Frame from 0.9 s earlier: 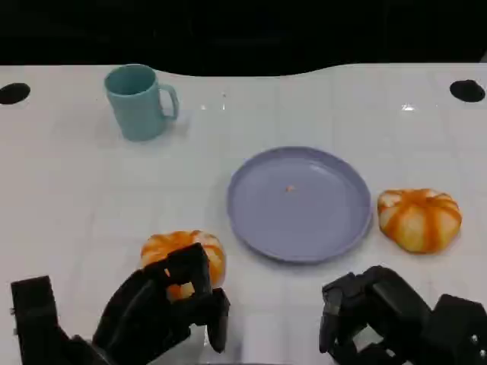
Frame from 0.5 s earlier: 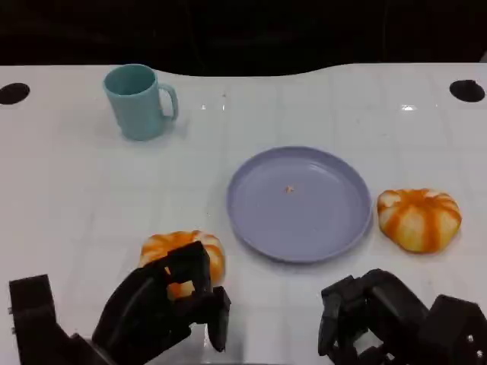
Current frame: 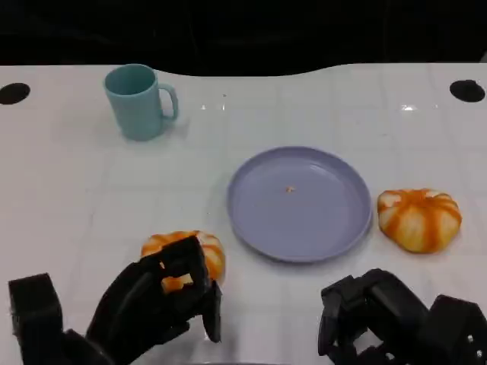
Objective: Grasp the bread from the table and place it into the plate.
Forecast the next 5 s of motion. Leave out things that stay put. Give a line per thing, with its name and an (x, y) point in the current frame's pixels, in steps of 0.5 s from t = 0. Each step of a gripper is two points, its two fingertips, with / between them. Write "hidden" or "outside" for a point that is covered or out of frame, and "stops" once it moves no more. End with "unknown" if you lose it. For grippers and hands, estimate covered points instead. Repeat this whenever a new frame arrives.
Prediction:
orange-striped bread bun: (182, 267) (182, 267) (182, 267) (182, 267) (182, 265) (182, 262) (183, 259) (190, 240) (193, 215) (210, 184) (254, 174)
left gripper: (216, 291)/(204, 287) (205, 290)/(216, 236) (187, 297)/(213, 210) (180, 301)/(212, 207) (183, 296)/(213, 214) (185, 291)/(209, 225) (187, 285)/(206, 236) (188, 272)/(205, 228) (182, 250)/(204, 214) (194, 224)/(219, 188) (239, 211)/(262, 175)

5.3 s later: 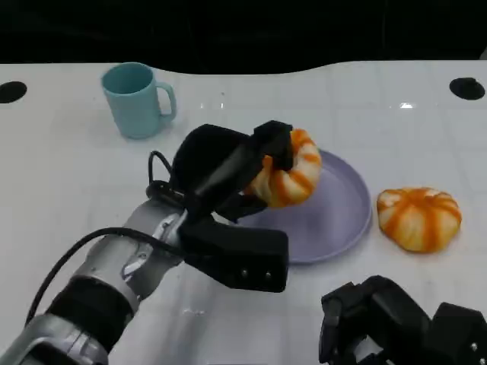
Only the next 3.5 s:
orange-striped bread bun: (281, 167) (307, 206) (311, 224) stops
left gripper: (266, 203)/(288, 168) (280, 225)/(314, 175) (277, 226)/(311, 158) (266, 236)/(292, 174) (239, 247)/(243, 226) (219, 282)/(210, 278) (218, 301)/(202, 298) (221, 313)/(200, 312)

